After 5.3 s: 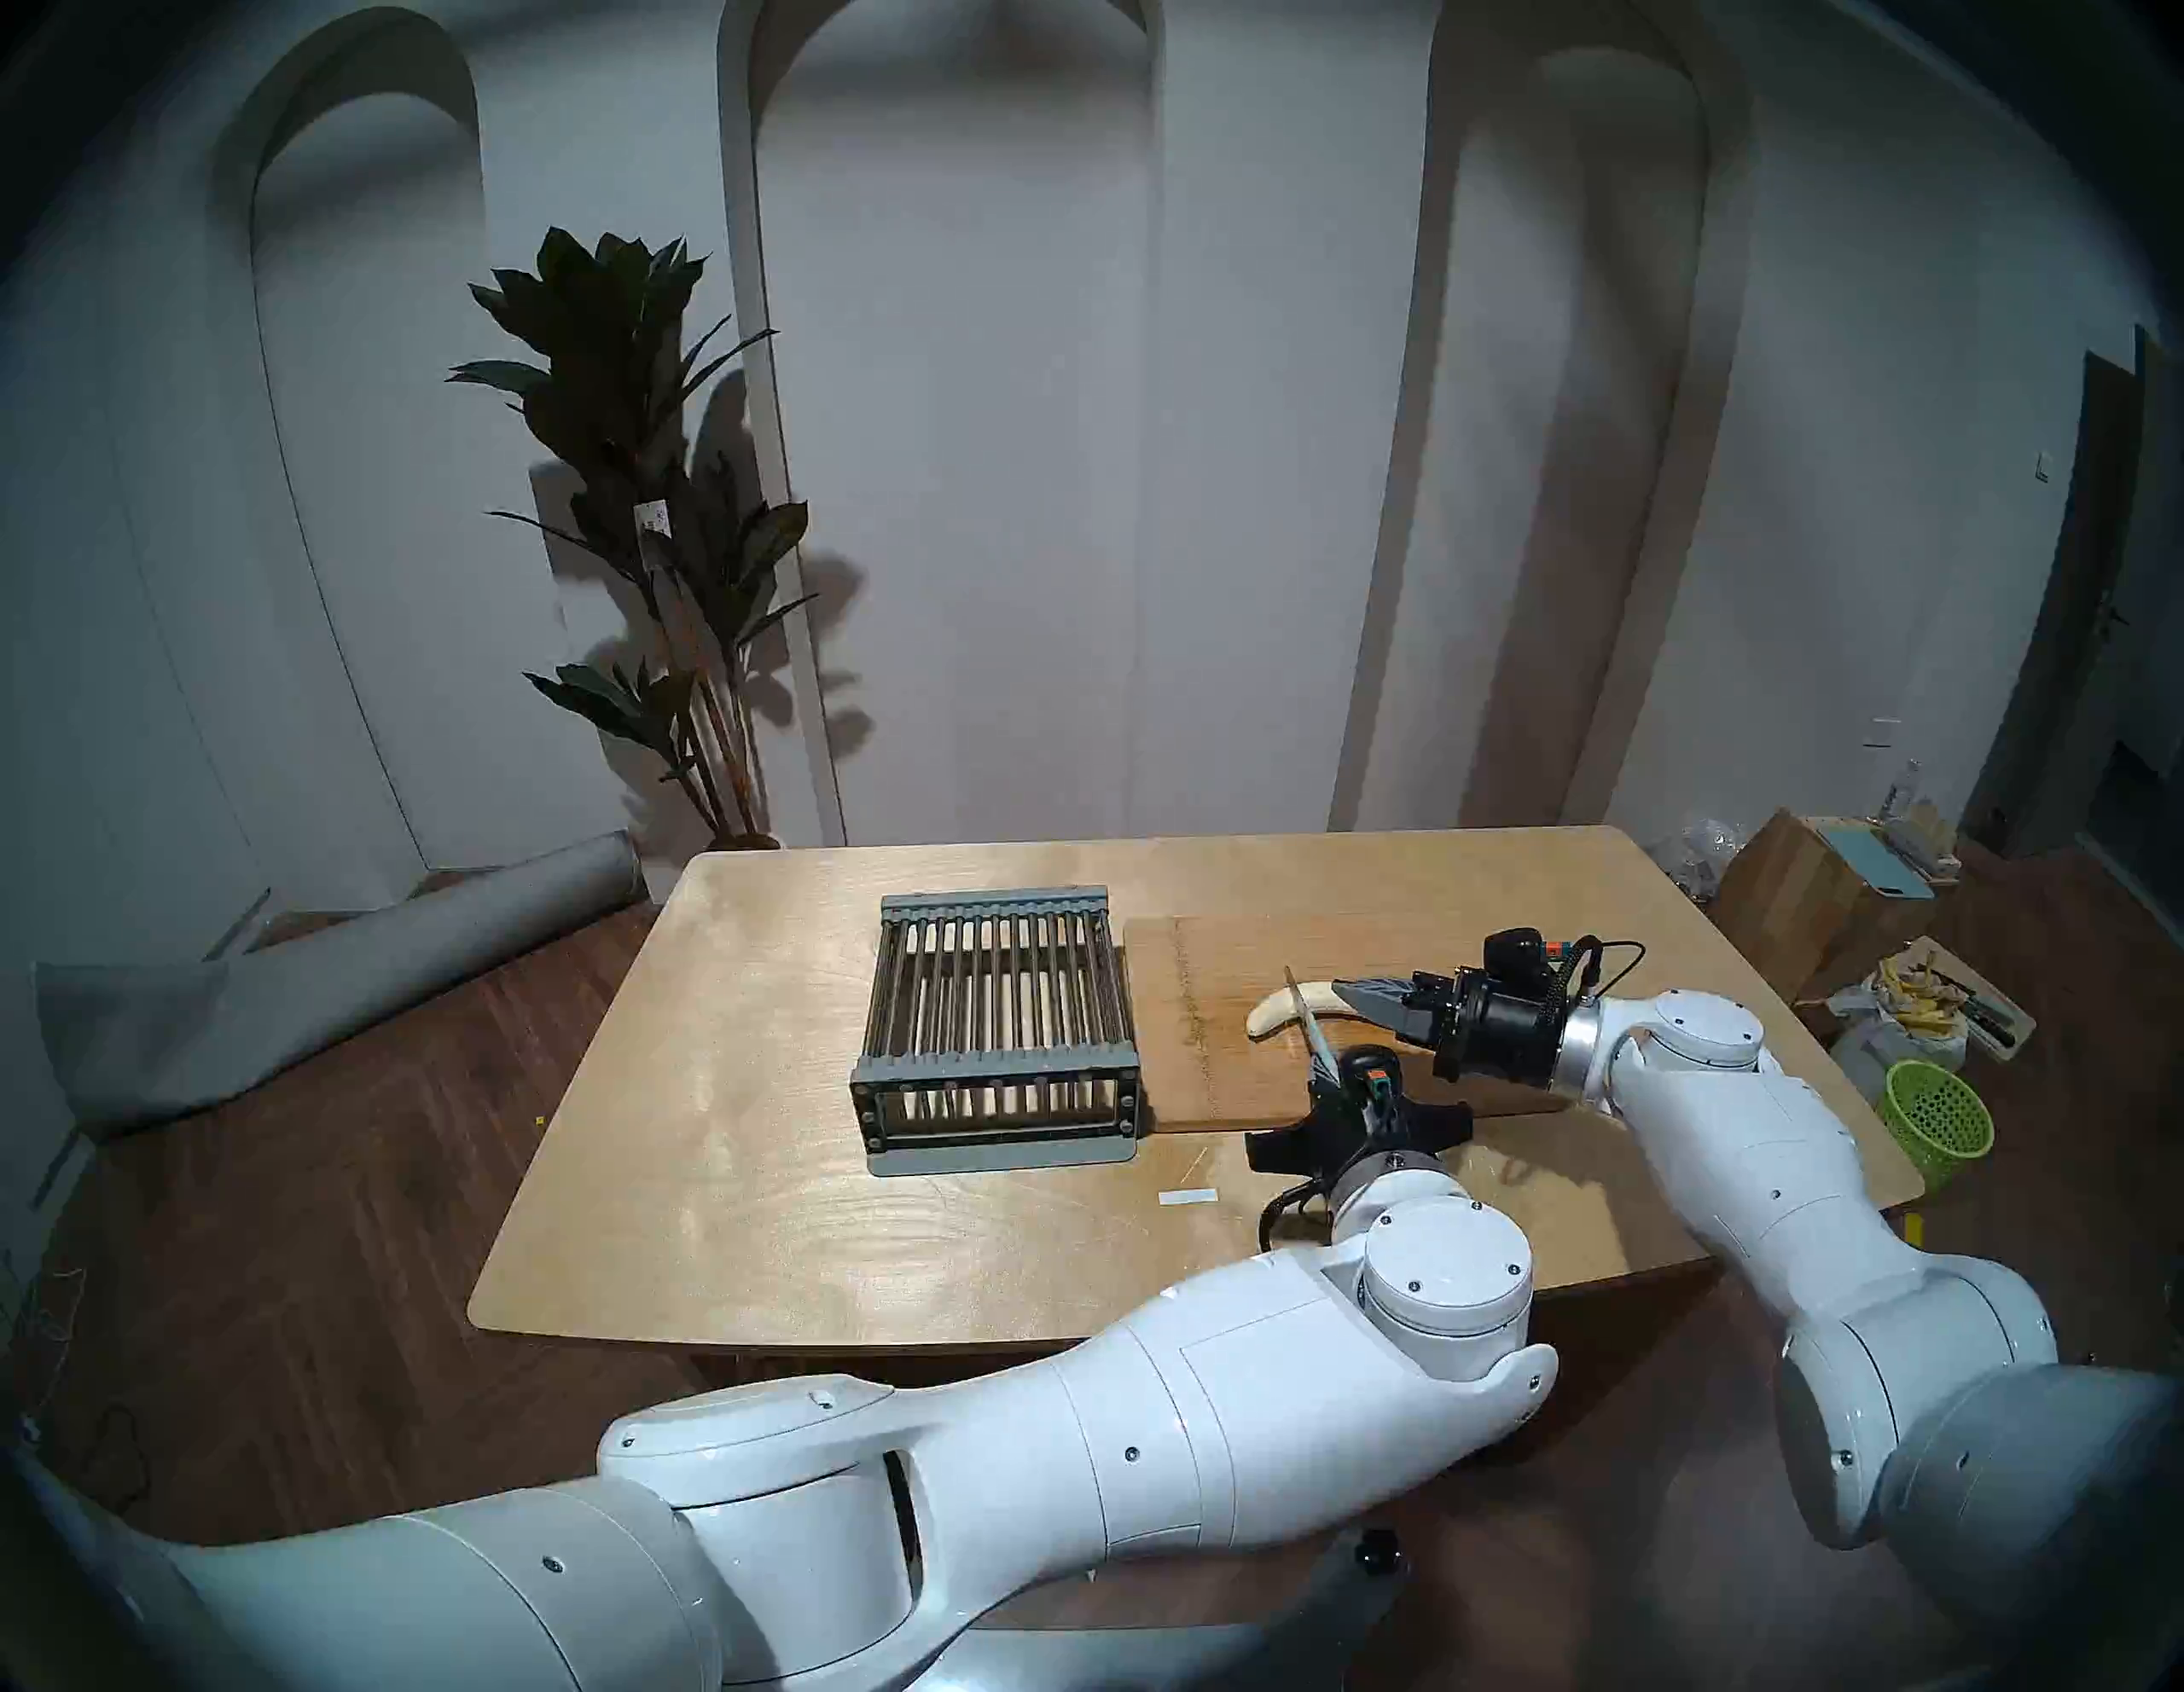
robot's left gripper: [1315, 1064]/[1319, 1063] [1312, 1063]/[1315, 1063] [1311, 1067]/[1315, 1067] [1314, 1069]/[1317, 1069] [1319, 1073]/[1322, 1072] [1320, 1075]/[1322, 1075] [1325, 1077]/[1328, 1077] [1326, 1077]/[1330, 1077] [1328, 1080]/[1331, 1079] [1326, 1095]/[1328, 1095] [1321, 1112]/[1324, 1112]
robot's right gripper: [1321, 989]/[1320, 991] [1297, 1005]/[1296, 1006] [1294, 1015]/[1293, 1016] [1308, 1036]/[1307, 1037] [1321, 1054]/[1321, 1055] [1331, 1007]/[1331, 1009] [1281, 959]/[1280, 960] [1236, 988]/[1235, 990] [1249, 999]/[1248, 1000] [1262, 1014]/[1261, 1015] [1262, 1029]/[1261, 1030]

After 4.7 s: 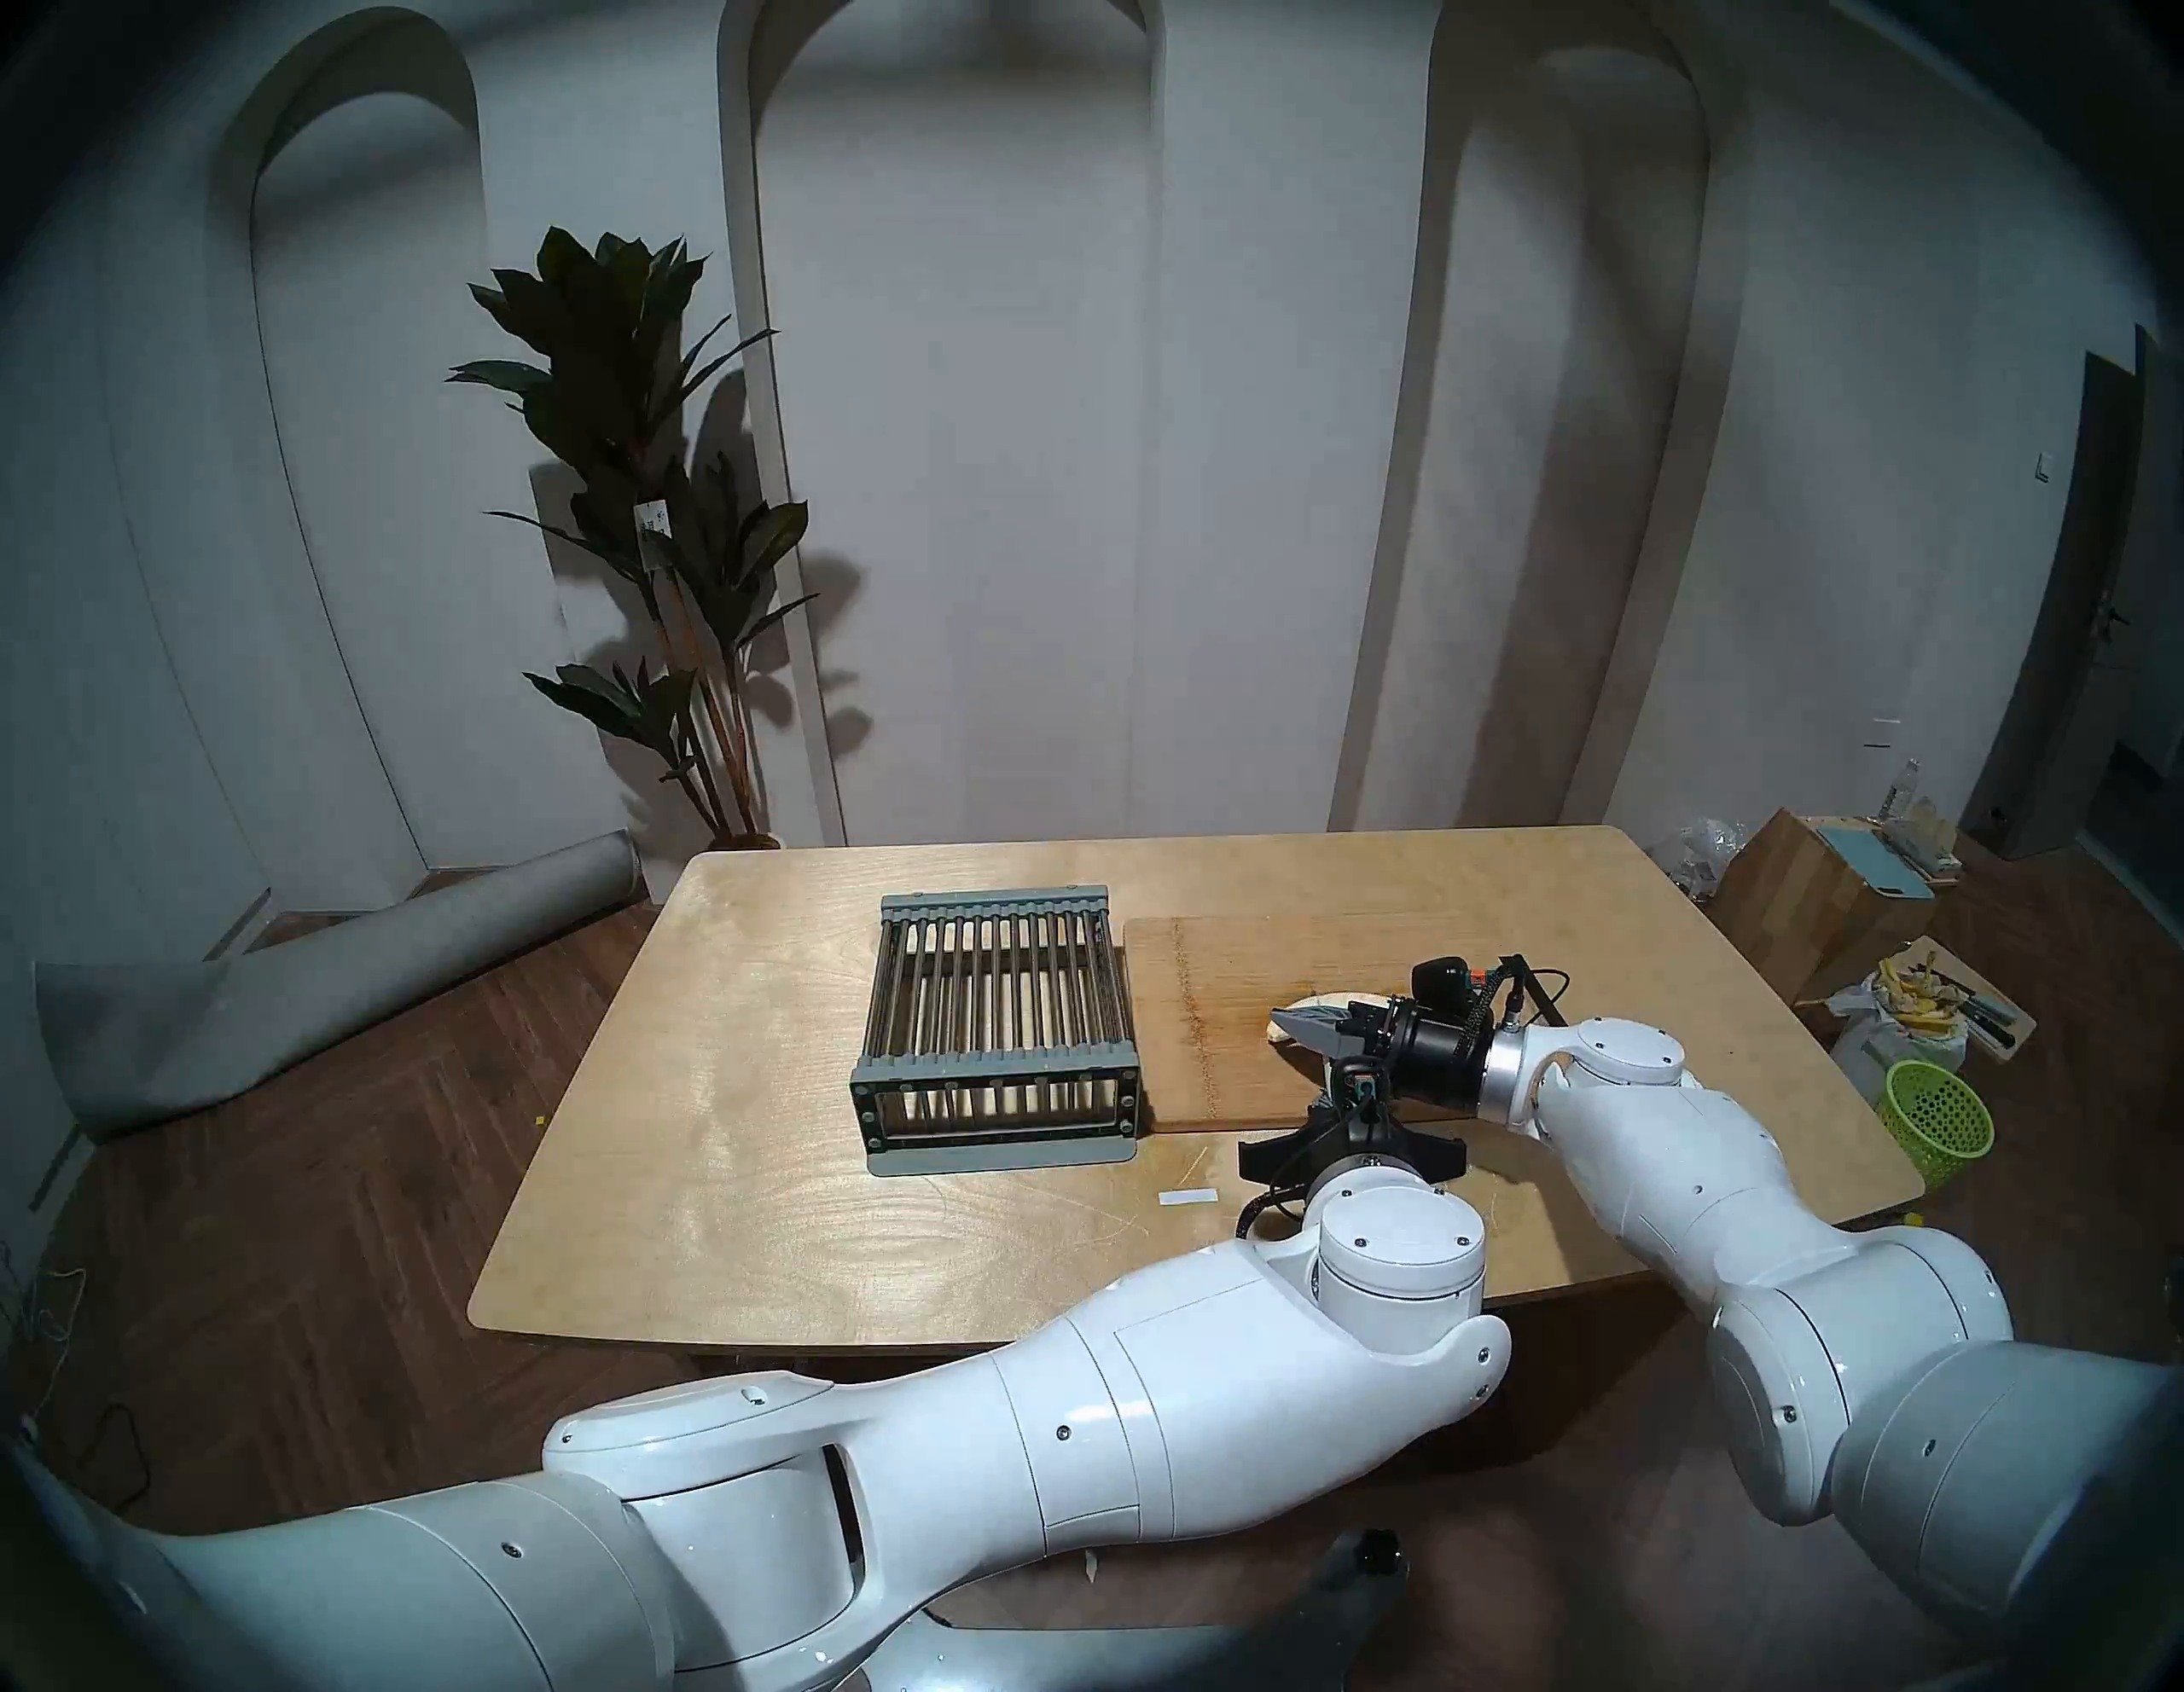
small knife: [1324, 1054] [1324, 1064] [1322, 1034] [1327, 1007] [1340, 991] [1353, 975] [1365, 978] [1369, 1003] stops
robot's left gripper: [1324, 1103]/[1327, 1103] [1320, 1115]/[1324, 1115] [1318, 1092]/[1321, 1092] [1334, 1060]/[1337, 1060] [1338, 1030]/[1342, 1030] [1343, 1008]/[1346, 1008] [1371, 1042]/[1375, 1042] [1362, 1059]/[1365, 1059] stops
robot's right gripper: [1263, 1021]/[1262, 1022] [1262, 1031]/[1261, 1032] [1283, 1006]/[1282, 1008] [1401, 825]/[1400, 826] [1566, 801]/[1565, 802] [1588, 946]/[1587, 947] [1617, 1000]/[1616, 1001] [1626, 1003]/[1625, 1004] [1630, 986]/[1629, 987] [1538, 922]/[1537, 923] [1435, 930]/[1434, 930]

